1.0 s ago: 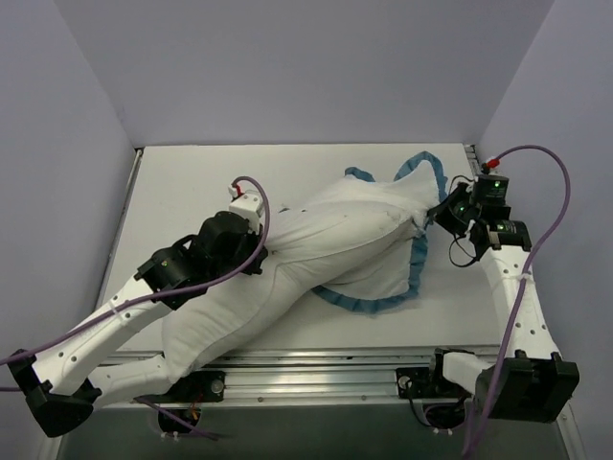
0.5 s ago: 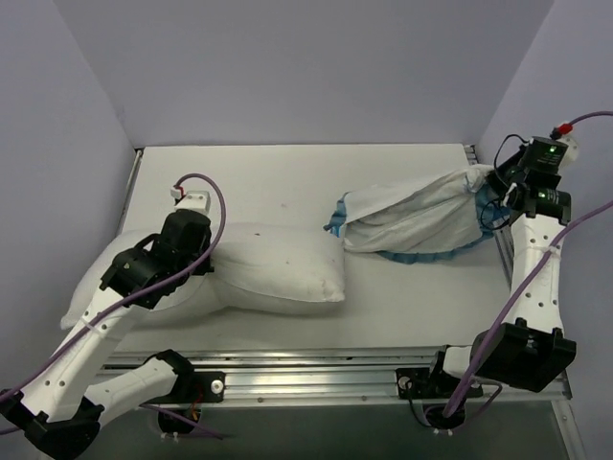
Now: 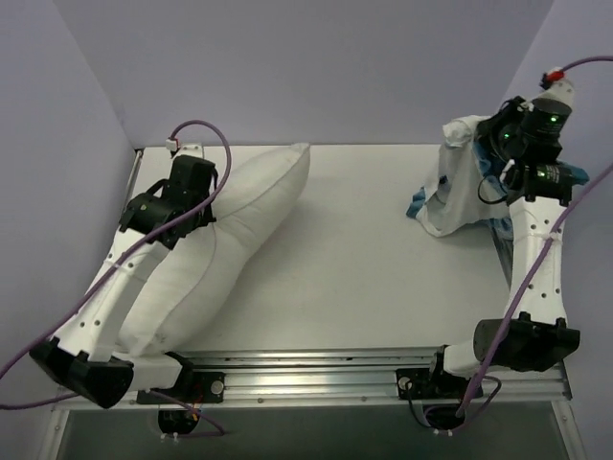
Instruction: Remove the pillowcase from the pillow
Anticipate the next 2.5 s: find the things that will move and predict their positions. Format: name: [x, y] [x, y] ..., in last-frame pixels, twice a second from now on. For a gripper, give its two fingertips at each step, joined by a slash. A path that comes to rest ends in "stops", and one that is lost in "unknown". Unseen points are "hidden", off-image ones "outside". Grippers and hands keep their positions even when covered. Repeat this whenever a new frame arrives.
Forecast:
white pillow: [211, 247] [226, 242] [243, 243] stops
white pillowcase with blue trim: [473, 182] [407, 228] [408, 239] stops
robot's left gripper: [198, 212]/[198, 212] [229, 207]/[244, 205] [188, 195]/[224, 188] [119, 237]/[159, 230] [86, 291]/[125, 281] [91, 299]/[128, 286]
robot's right gripper: [479, 124]/[482, 126] [349, 224]/[364, 225] [370, 172]/[410, 177] [487, 199]/[535, 216] [503, 247]/[550, 265] [493, 252]/[539, 269]

